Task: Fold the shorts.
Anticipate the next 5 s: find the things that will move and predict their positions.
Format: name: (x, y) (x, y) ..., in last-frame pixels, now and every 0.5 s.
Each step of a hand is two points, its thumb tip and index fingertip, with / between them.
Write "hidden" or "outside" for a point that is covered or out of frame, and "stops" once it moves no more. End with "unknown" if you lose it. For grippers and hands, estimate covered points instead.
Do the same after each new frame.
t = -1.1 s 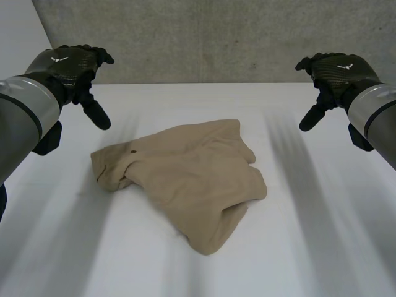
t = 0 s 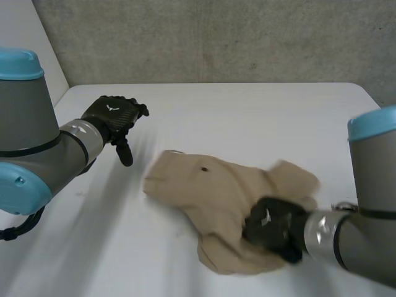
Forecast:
tan shorts: (229, 210) (232, 214) (238, 216) (233, 203) (225, 179) (227, 182) (224, 203) (225, 215) (227, 215) (229, 212) (231, 210)
left black robot hand: (128, 163)/(147, 114) (164, 173)/(184, 128) (185, 160)/(207, 125) (178, 132)/(194, 101) (182, 126)/(196, 85) (191, 156)/(205, 132) (145, 123)/(150, 104) (152, 185)/(167, 144) (168, 188)/(188, 140) (182, 171)/(206, 120) (196, 154)/(224, 99)
right black robot hand: (256, 243)/(245, 232) (290, 214)/(253, 170) (301, 180)/(287, 148) (284, 121)/(276, 110) (255, 62)/(247, 50) (248, 69)/(242, 58) (245, 123)/(239, 113) (277, 187)/(255, 136) (295, 188)/(269, 129) (306, 173)/(280, 117) (316, 158)/(292, 106)

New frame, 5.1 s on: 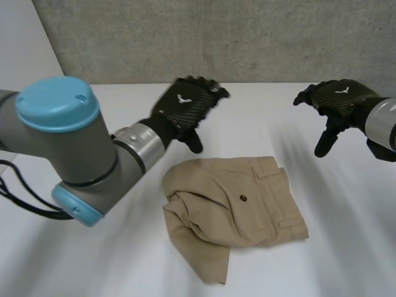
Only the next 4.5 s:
tan shorts: (231, 209) (227, 178) (222, 146) (197, 63) (206, 156) (203, 164) (202, 164) (203, 169) (208, 180) (213, 184)
left black robot hand: (199, 150)/(227, 95) (181, 131)/(199, 95) (164, 112)/(171, 95) outside (143, 196)/(148, 171) (124, 205)/(132, 176) (121, 206)/(129, 185) (112, 208)/(118, 193) (105, 196)/(114, 181) (119, 167)/(126, 155)
right black robot hand: (319, 155)/(295, 103) (294, 122)/(278, 86) (270, 90)/(262, 69) outside (267, 189)/(257, 172) (271, 196)/(267, 182) (275, 193)/(272, 180) (287, 195)/(280, 182) (301, 192)/(289, 178) (296, 183)/(282, 168)

